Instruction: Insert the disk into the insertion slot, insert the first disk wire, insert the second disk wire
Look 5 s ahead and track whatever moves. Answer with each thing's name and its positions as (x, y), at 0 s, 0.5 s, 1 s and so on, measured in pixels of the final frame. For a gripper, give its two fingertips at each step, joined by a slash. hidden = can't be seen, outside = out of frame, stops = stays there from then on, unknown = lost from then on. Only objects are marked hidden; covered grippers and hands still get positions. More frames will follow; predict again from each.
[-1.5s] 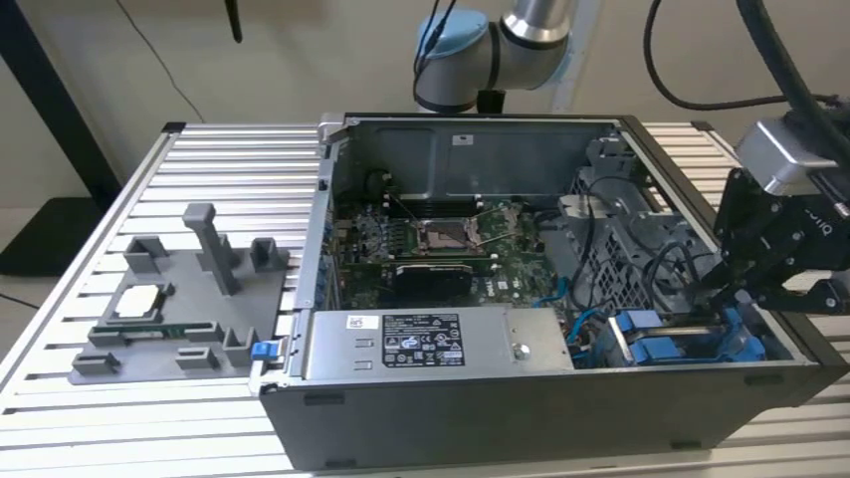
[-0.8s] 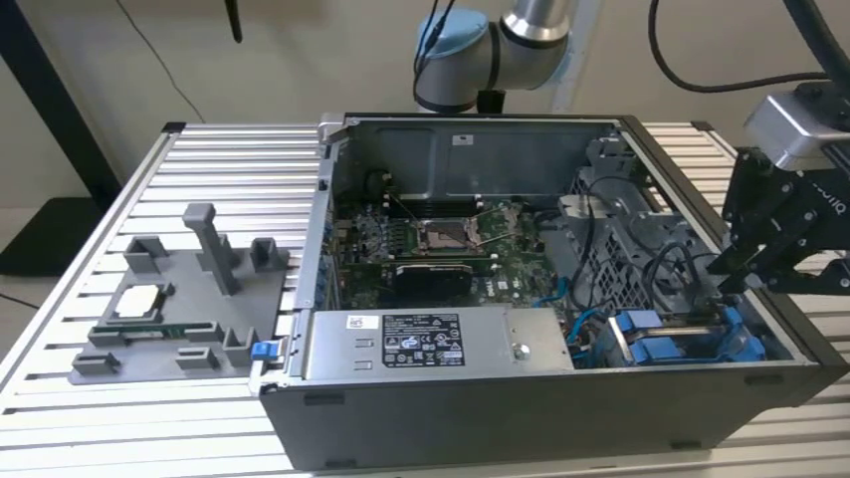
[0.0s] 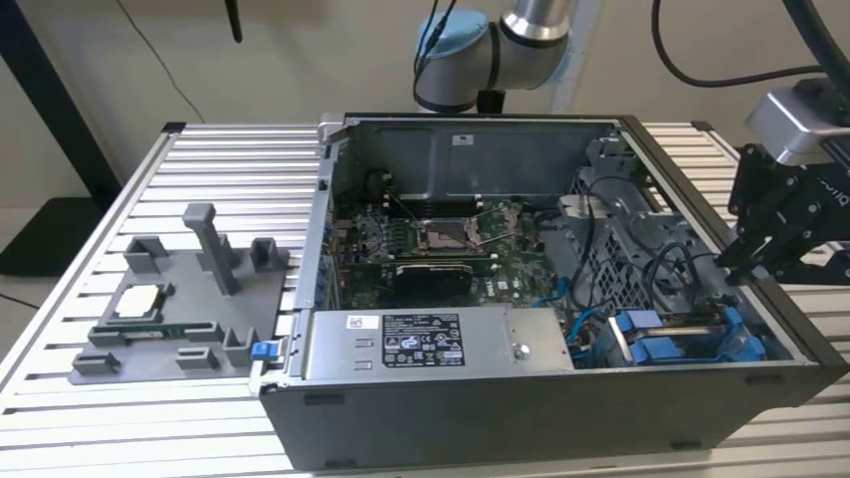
gripper: (716, 225)/(770, 308) (722, 223)/(777, 305) (738, 271)/(738, 271) (737, 272)/(737, 272) (739, 268)/(739, 268) (740, 264)/(740, 264) (738, 250)/(756, 277) (731, 221)/(786, 303) (728, 226)/(782, 308) (741, 275)/(741, 275) (741, 275)/(741, 275)

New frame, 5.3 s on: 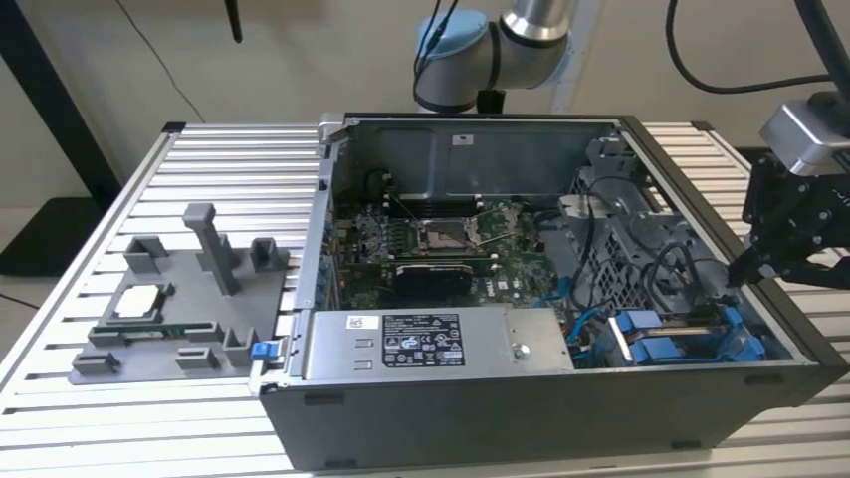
black disk wire with connector: (696, 267) (696, 267) (696, 267) (696, 267) (696, 268) (696, 270) (696, 270) (695, 264) (693, 259) (685, 258) (675, 258)
gripper: (741, 275)/(741, 275) (743, 276)/(743, 276) (733, 227)/(787, 311) (734, 232)/(789, 315) (732, 235)/(787, 319) (744, 284)/(744, 284) (744, 284)/(744, 284) (746, 277)/(746, 277) (743, 270)/(743, 270) (732, 268)/(732, 268) (714, 268)/(714, 268)

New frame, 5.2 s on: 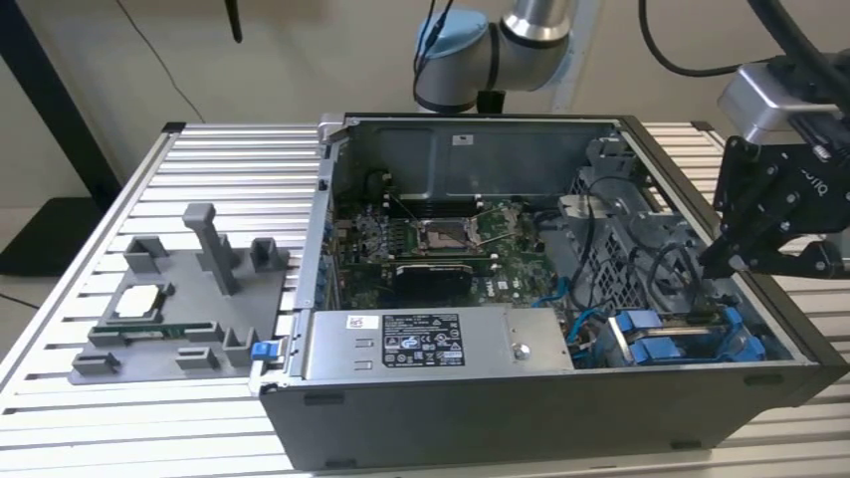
black disk wire with connector: (672, 258) (660, 258) (653, 259) (653, 260) (653, 261) (654, 263) (655, 265) (655, 268) (656, 272) stops
gripper: (707, 268)/(707, 268) (684, 267)/(684, 267) (673, 268)/(673, 268) (673, 268)/(673, 268) (675, 271)/(675, 271) (676, 274)/(676, 274) (679, 278)/(679, 278) (680, 283)/(680, 283) (679, 288)/(679, 288) (678, 295)/(678, 295) (676, 300)/(676, 300)

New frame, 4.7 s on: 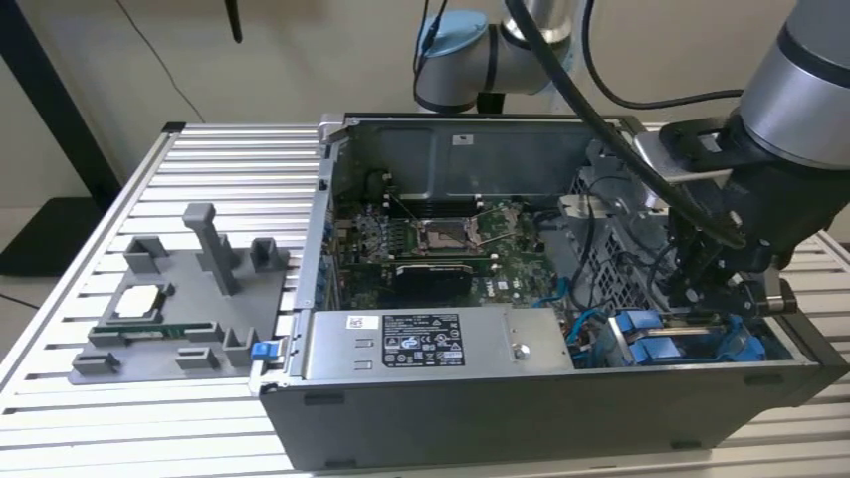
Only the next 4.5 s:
gripper: (677, 297)/(677, 297) (678, 301)/(678, 301) (682, 303)/(682, 303) (683, 305)/(683, 305) (684, 306)/(684, 306) (682, 309)/(682, 309) (668, 262)/(711, 347) (679, 245)/(725, 331) (688, 230)/(738, 316) (697, 217)/(749, 304)

